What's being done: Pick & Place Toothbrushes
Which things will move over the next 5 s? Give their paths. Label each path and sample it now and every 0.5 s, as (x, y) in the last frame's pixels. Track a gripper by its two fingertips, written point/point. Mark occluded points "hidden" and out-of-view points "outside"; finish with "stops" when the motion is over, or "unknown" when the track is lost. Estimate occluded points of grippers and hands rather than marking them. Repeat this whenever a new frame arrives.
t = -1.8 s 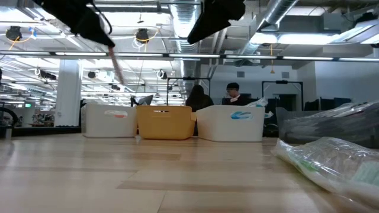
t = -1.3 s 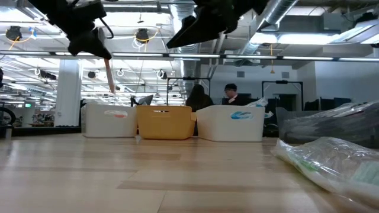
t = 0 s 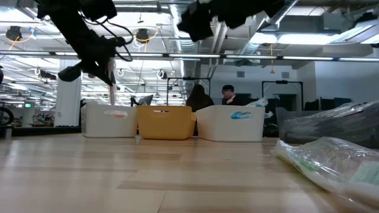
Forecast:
orange toothbrush in clear wrapper: (112, 85) (112, 94) (112, 104) (113, 113) stops
green toothbrush in clear wrapper: (330, 170) (330, 170) (330, 170) (330, 170) (330, 170) (330, 170) (330, 170) (330, 170) (330, 170) (308, 165) (290, 160)
robot's left gripper: (113, 83)/(112, 84) (111, 92)/(109, 94) (109, 96)/(104, 99) (109, 88)/(101, 94) (118, 52)/(115, 57) (114, 40)/(109, 40) (112, 39)/(108, 37) (115, 32)/(111, 30) (113, 28)/(110, 26) (114, 17)/(111, 13) outside
robot's right gripper: (207, 12)/(180, 31) (181, 4)/(161, 15) (176, 22)/(163, 32) (179, 24)/(166, 37) (203, 18)/(183, 50) outside/(248, 29) (269, 30)/(303, 75) (274, 97)/(326, 122) (281, 184)/(348, 189) (290, 186)/(295, 186) (214, 129)/(217, 129)

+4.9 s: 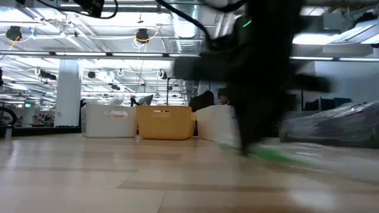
green toothbrush in clear wrapper: (290, 160) hidden hidden hidden hidden (213, 7) (197, 28) (176, 53) (175, 71) (176, 80) (177, 93)
robot's left gripper: outside outside outside outside outside outside (172, 27)/(172, 27) (170, 35)/(170, 35) (188, 56)/(188, 55) (179, 64)/(179, 64) (174, 78)/(175, 78)
robot's right gripper: (243, 153)/(245, 153) (174, 13)/(176, 14) outside outside outside outside outside outside outside outside outside

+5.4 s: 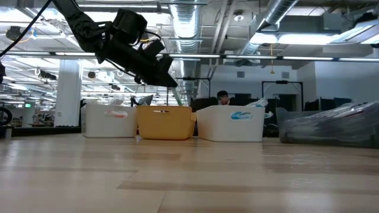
robot's left gripper: (174, 86)/(176, 85) (170, 93)/(174, 93) (168, 84)/(175, 81) (156, 32)/(157, 32) (134, 45)/(133, 46) (86, 64)/(83, 55) (0, 70)/(4, 57) outside outside outside outside
robot's right gripper: outside outside (281, 0)/outside (282, 13)/(287, 9) (282, 20)/(289, 16) stops

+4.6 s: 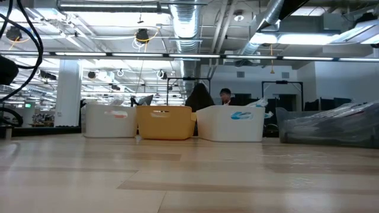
purple toothbrush in clear wrapper: hidden hidden hidden (58, 98) (107, 48) (149, 16) (162, 19) (177, 27) (246, 44) (312, 76) (330, 96)
robot's left gripper: outside outside outside (47, 111)/(48, 110) (119, 24)/(119, 23) outside outside outside (161, 1)/outside (150, 26)/(150, 18) (130, 30)/(129, 23)
robot's right gripper: (280, 20)/(286, 16) (280, 20)/(286, 16) (279, 20)/(286, 16) (274, 24)/(280, 21) outside outside (154, 3)/(156, 7) (162, 20)/(162, 20) (244, 52)/(244, 52) (320, 76)/(320, 76) (346, 99)/(346, 100)

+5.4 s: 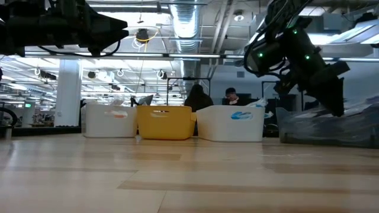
robot's left gripper: (129, 32)/(128, 25) (129, 34)/(128, 27) (129, 53)/(129, 52) (116, 61)/(116, 61) (109, 66)/(109, 66) (105, 63)/(105, 63) (91, 19)/(91, 19) (92, 24)/(92, 24) (86, 7)/(86, 7) (89, 12)/(89, 12) (95, 25)/(95, 25)
robot's right gripper: (341, 116)/(338, 116) (342, 89)/(336, 90) (310, 32)/(302, 46) (284, 15)/(278, 20) (288, 38)/(287, 39) (296, 41)/(296, 41) (299, 41)/(299, 41) (300, 50)/(300, 50) stops

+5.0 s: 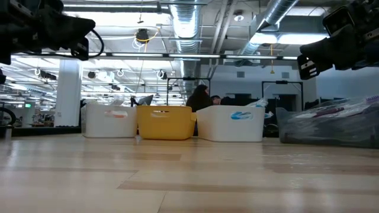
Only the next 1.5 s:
robot's left gripper: (95, 25)/(95, 25) (97, 34)/(97, 34) (98, 36)/(98, 36) unknown

